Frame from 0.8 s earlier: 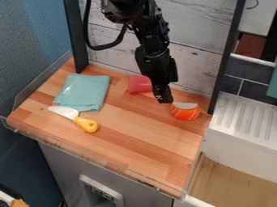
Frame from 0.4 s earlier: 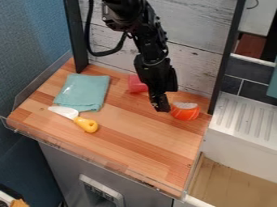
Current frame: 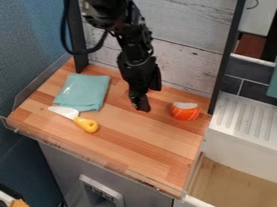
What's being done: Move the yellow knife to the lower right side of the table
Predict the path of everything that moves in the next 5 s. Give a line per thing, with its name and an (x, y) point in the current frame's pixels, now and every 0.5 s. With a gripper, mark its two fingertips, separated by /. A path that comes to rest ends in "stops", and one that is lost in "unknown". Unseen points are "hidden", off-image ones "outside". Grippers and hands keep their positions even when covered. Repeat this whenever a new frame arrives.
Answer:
toy knife with yellow handle: (74, 118) (74, 118) (74, 118) (74, 118) (74, 118) (74, 118) (77, 119) (86, 121) (94, 123) (111, 130) (130, 135)
black robot gripper: (143, 111)/(148, 98) (111, 114)/(117, 101) (89, 119)/(96, 105) (77, 128)/(86, 114) (79, 132)/(86, 119) (82, 133)/(86, 122) (87, 132)/(90, 122) (99, 134)/(101, 123) (111, 136)/(112, 124) (131, 137)/(129, 126) (151, 139)/(147, 128)

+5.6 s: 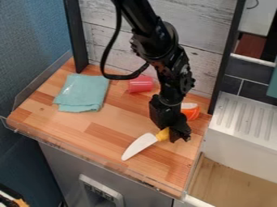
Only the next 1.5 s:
black robot gripper: (174, 140)/(169, 130) (178, 142)/(172, 132) (178, 145)/(170, 129) (178, 135)/(167, 117)

